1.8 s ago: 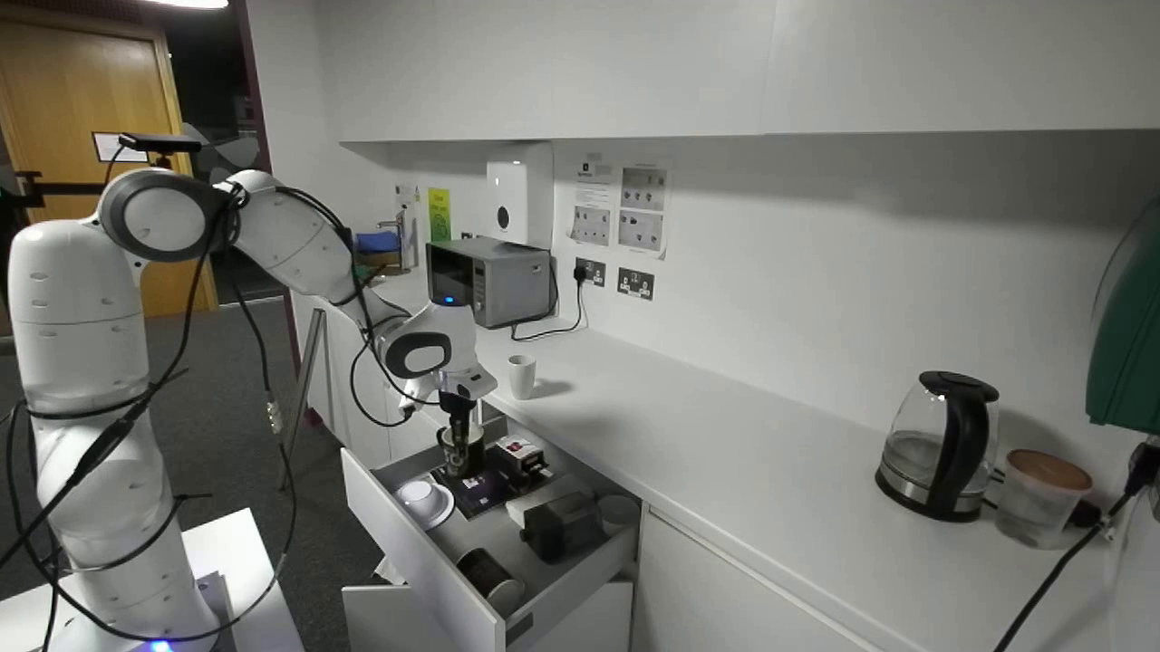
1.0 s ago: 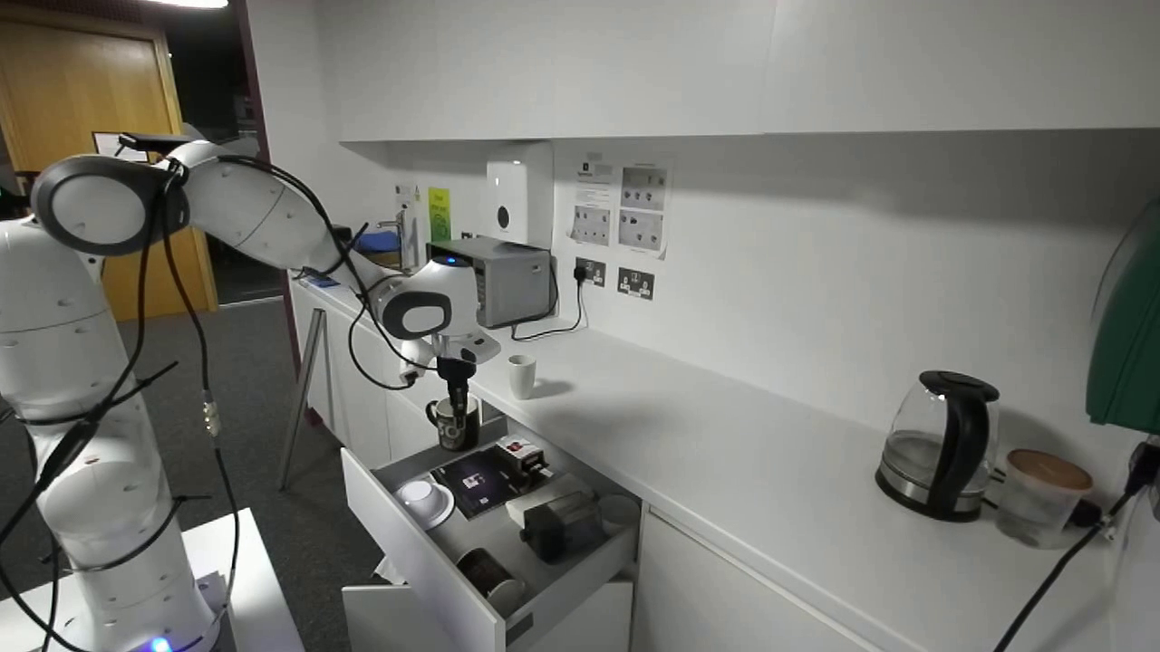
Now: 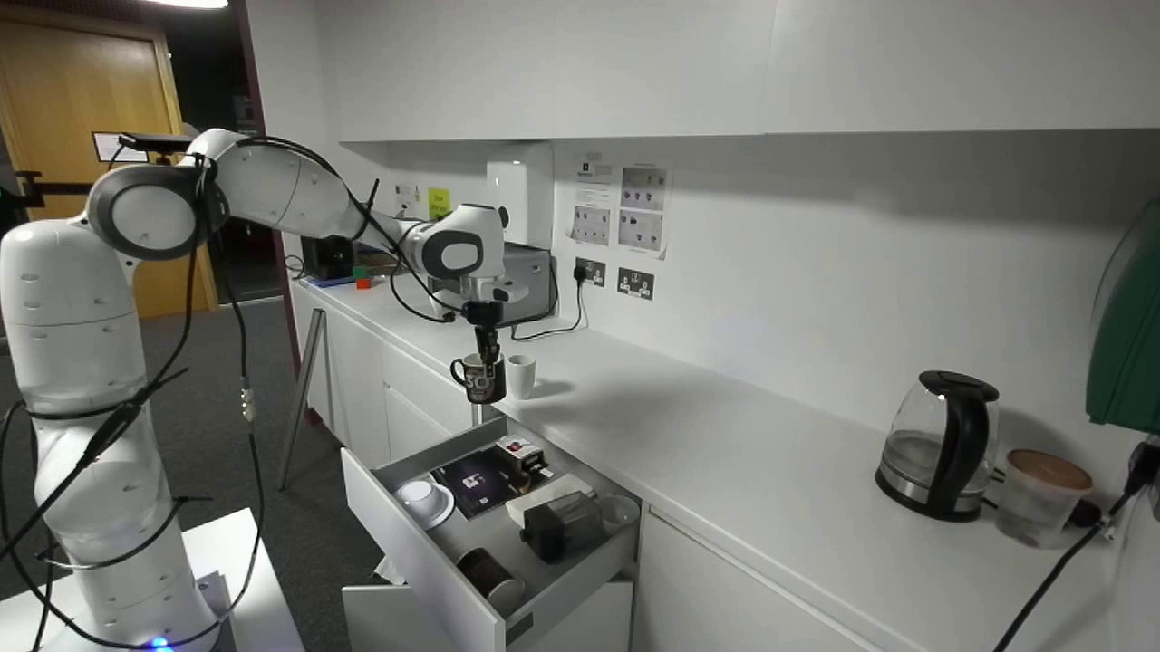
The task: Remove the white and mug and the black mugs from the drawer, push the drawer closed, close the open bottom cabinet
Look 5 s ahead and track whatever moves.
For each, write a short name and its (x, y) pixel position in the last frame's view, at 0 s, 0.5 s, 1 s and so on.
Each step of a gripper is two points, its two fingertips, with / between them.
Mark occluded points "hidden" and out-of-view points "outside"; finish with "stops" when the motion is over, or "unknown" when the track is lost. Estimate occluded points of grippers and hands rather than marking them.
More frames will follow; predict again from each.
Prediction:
black patterned mug: (482, 379) (504, 377) (514, 378) (519, 381) (524, 383) (531, 385) (541, 389) (549, 398) stops
gripper: (492, 379)/(491, 378) (516, 376)/(515, 375) (536, 379)/(534, 378) (542, 380)/(540, 379) (545, 381)/(542, 381) (552, 384)/(549, 383) (561, 386)/(558, 385) (571, 396)/(568, 395) stops

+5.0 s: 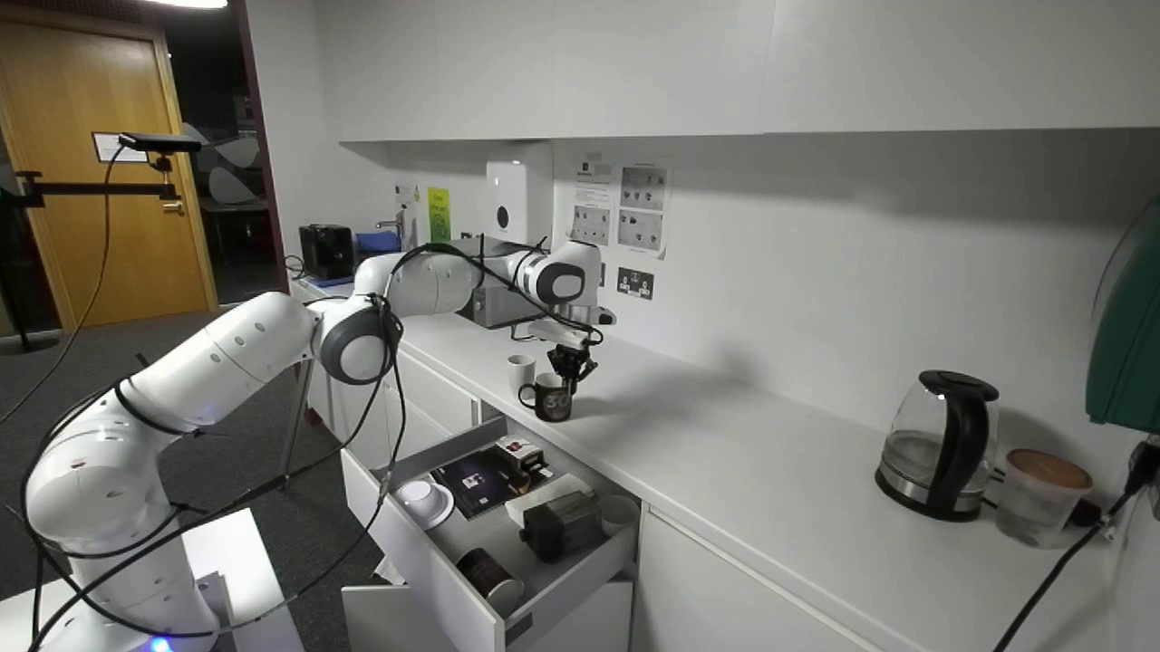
gripper: (571, 397)/(568, 396) (575, 396)/(564, 392) (584, 395)/(557, 384) (583, 397)/(555, 383) (572, 402)/(548, 385) (569, 398)/(545, 380) (562, 387)/(540, 368) (554, 381)/(533, 360) (521, 404)/(503, 381) (467, 446)/(454, 418) (414, 483)/(408, 449)

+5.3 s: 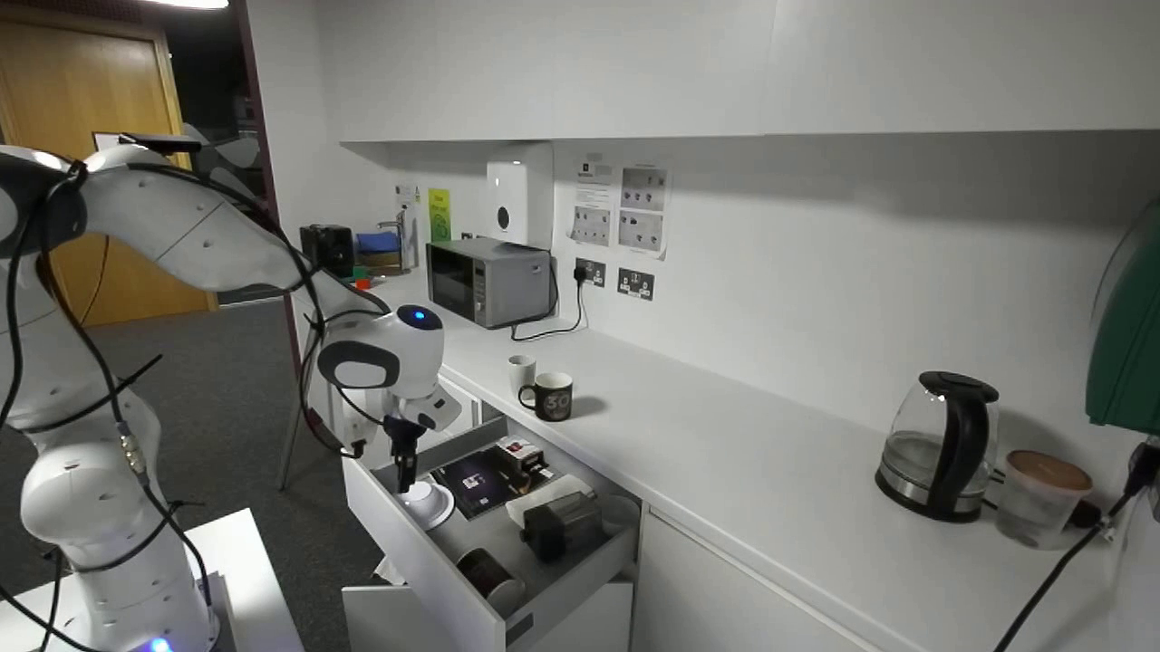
white drawer: (488, 529) (488, 529) (488, 529) (488, 529) (488, 529) (488, 529) (488, 529) (488, 529) (500, 526) (521, 519) (530, 516)
gripper: (404, 492)/(398, 457) (393, 514)/(389, 479) (388, 528)/(385, 492) (399, 535)/(390, 502) (411, 543)/(397, 513) (417, 545)/(399, 518) (414, 551)/(393, 524) (412, 553)/(392, 526) (424, 547)/(406, 516) (460, 525)/(442, 496) (472, 521)/(454, 492)

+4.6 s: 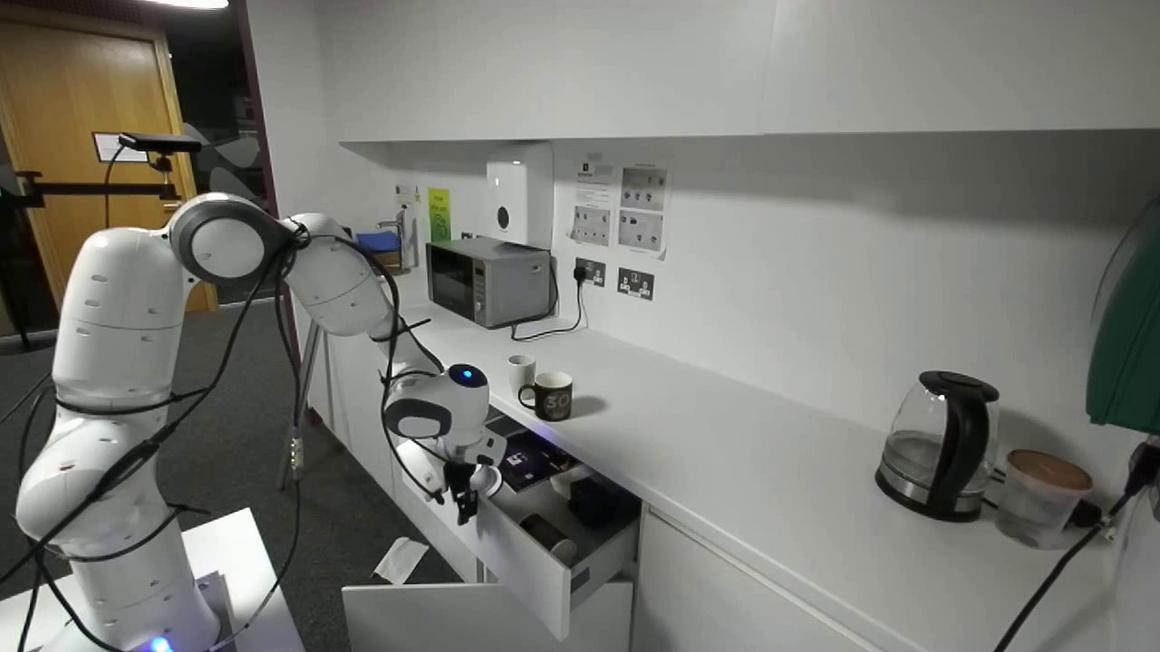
white drawer: (526, 518) (532, 515) (540, 511) (551, 504) (558, 499) (562, 498) stops
gripper: (463, 523)/(445, 494) (475, 518)/(457, 490) (489, 503)/(470, 475) (514, 476)/(493, 452) (522, 473)/(501, 449) (528, 468)/(506, 445) (535, 470)/(512, 447) (537, 466)/(513, 444) (534, 470)/(510, 448) (509, 496)/(489, 470) (480, 510)/(469, 479)

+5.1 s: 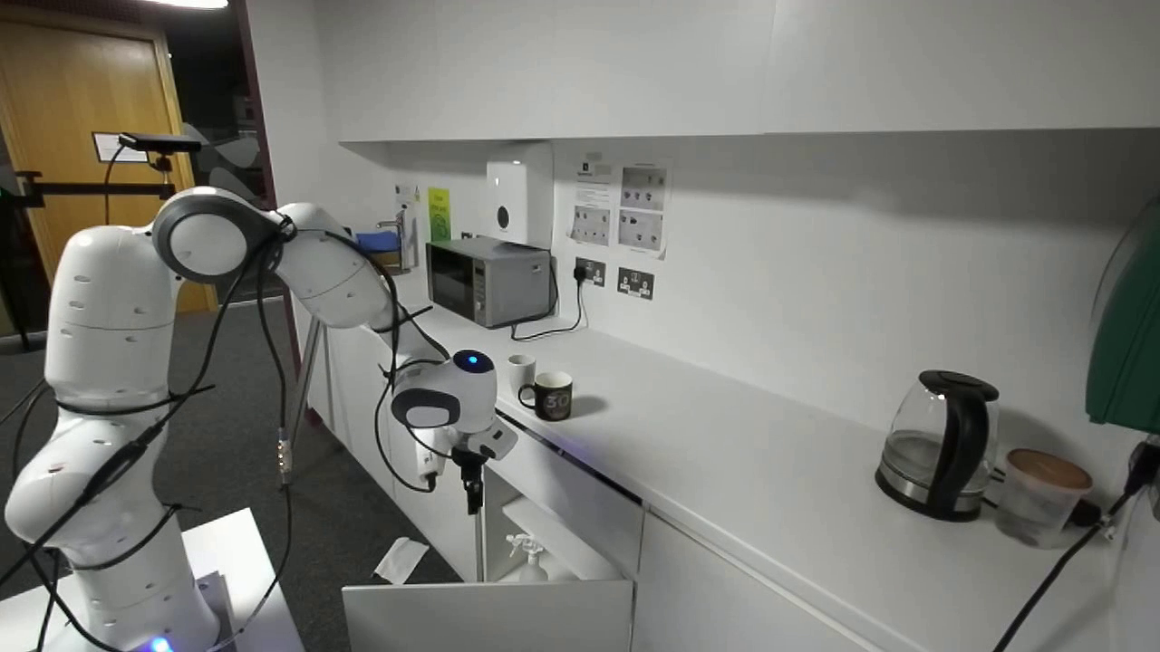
gripper: (475, 513)/(468, 481) (465, 519)/(466, 486) (463, 536)/(465, 503) (464, 555)/(464, 522) (464, 567)/(464, 535) (466, 581)/(465, 548) (472, 589)/(471, 556) (475, 593)/(474, 560) (473, 593)/(472, 560) (472, 582)/(474, 547) (473, 571)/(477, 535)

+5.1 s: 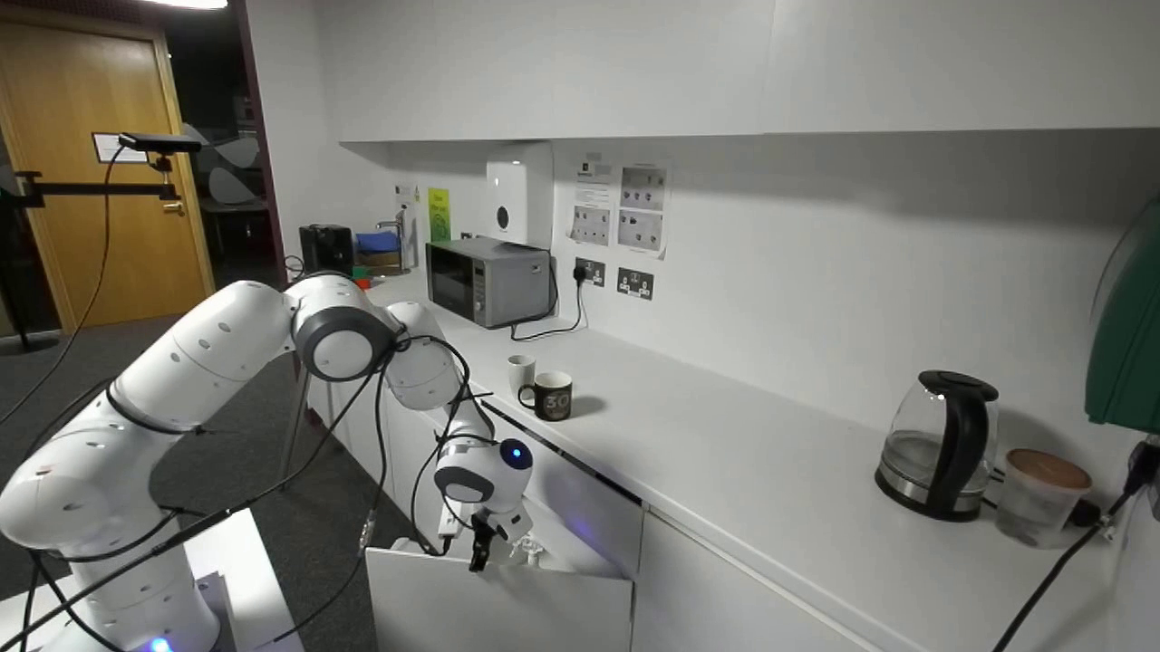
white cabinet door: (498, 621) (506, 616) (514, 611) (519, 606) (521, 604) (524, 602) (528, 599) (538, 594) (553, 585) stops
gripper: (474, 569)/(478, 533) (479, 556)/(484, 520) (485, 540)/(489, 504) (486, 532)/(490, 496) (489, 529)/(491, 493) (482, 545)/(486, 508) (482, 541)/(485, 505) (486, 534)/(488, 499) (491, 531)/(490, 496) (493, 531)/(487, 494) (479, 543)/(473, 503)

